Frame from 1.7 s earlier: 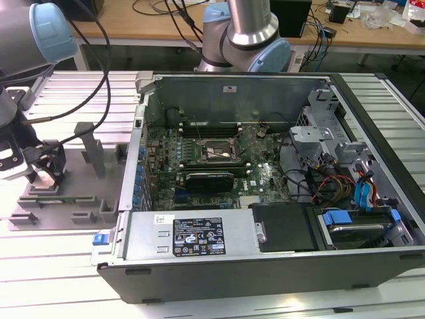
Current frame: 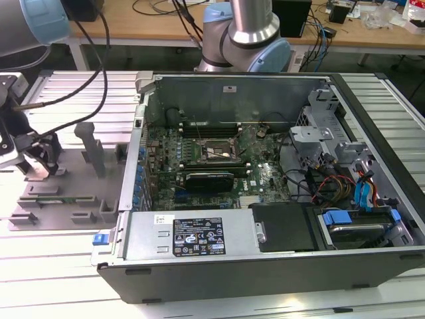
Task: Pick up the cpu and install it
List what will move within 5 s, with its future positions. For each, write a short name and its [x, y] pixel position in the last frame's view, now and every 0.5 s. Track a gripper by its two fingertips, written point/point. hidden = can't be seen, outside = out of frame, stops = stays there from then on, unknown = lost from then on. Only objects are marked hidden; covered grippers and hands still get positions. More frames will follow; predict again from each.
square silver CPU: [37, 173] [35, 170] [33, 167] [32, 165] [30, 163] [29, 162] [25, 158] [23, 156] [21, 152] [19, 149] [16, 145]
gripper: [57, 174]/[35, 175] [55, 171]/[32, 172] [53, 169]/[31, 169] [52, 167]/[29, 167] [51, 165]/[28, 166] [50, 164]/[27, 164] [47, 160]/[24, 160] [45, 158]/[22, 158] [43, 154]/[19, 155] [41, 151]/[17, 152] [40, 150]/[16, 150]

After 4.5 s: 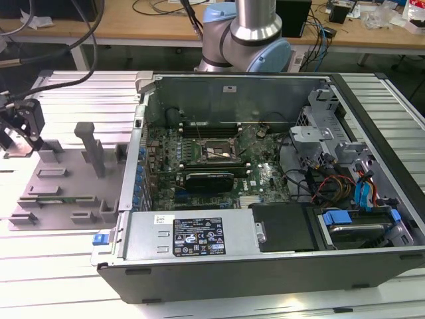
square silver CPU: [19, 149] [16, 145] [13, 142] [11, 138] [8, 134] [7, 132] hidden hidden hidden hidden hidden
gripper: [41, 151]/[17, 152] [40, 150]/[16, 150] [38, 146]/[13, 147] [35, 142]/[10, 142] [33, 139]/[8, 140] [30, 134]/[3, 134] [27, 129]/[0, 130] [20, 119]/outside [15, 111]/outside [10, 104]/outside [5, 96]/outside

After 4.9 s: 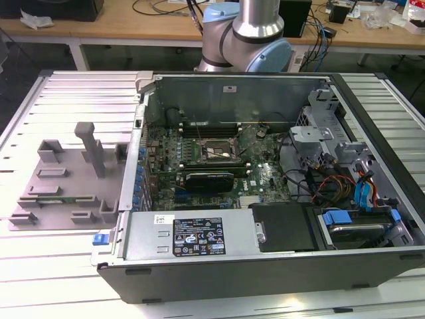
square silver CPU: hidden hidden hidden [3, 84] [11, 84] [18, 84] [26, 84] [34, 84] [42, 84] [50, 84] [58, 84]
gripper: [5, 97]/outside [3, 93]/outside [14, 92]/outside [30, 92]/outside [41, 92]/[10, 93] [47, 92]/[17, 93] [56, 92]/[25, 93] [60, 92]/[29, 93] [65, 92]/[35, 93] [74, 92]/[44, 92] [84, 92]/[54, 92]

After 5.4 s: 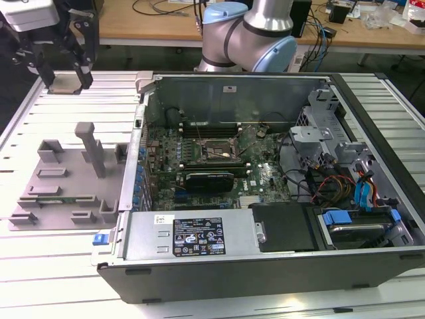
square silver CPU: [65, 84] [72, 84] [78, 84] [89, 84] [104, 84] [124, 84] [142, 87] [165, 90] [191, 93] [203, 97] [211, 100]
gripper: [89, 92]/[59, 92] [94, 92]/[64, 92] [101, 92]/[71, 92] [113, 91]/[84, 92] [128, 92]/[99, 92] [143, 93]/[114, 93] [161, 95]/[133, 95] [179, 97]/[151, 97] [205, 99]/[178, 100] [223, 101]/[197, 101] [231, 106]/[206, 106]

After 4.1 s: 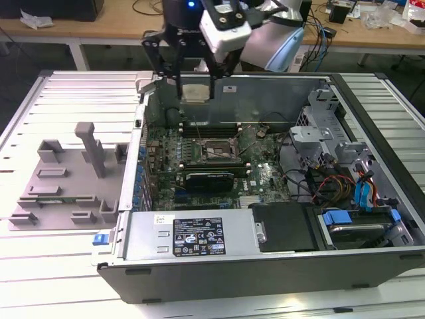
square silver CPU: [196, 94] [204, 97] [213, 101] [221, 105] [226, 108] [226, 110] [225, 111] [225, 113] [223, 116] [221, 119] [220, 122]
gripper: [210, 100]/[183, 100] [225, 102]/[199, 102] [233, 106]/[207, 106] [237, 110]/[212, 110] [238, 112]/[214, 112] [238, 116]/[214, 116] [237, 120]/[213, 120] [236, 118]/[213, 118] [234, 119]/[212, 120] [232, 121]/[210, 122] [230, 125]/[209, 126]

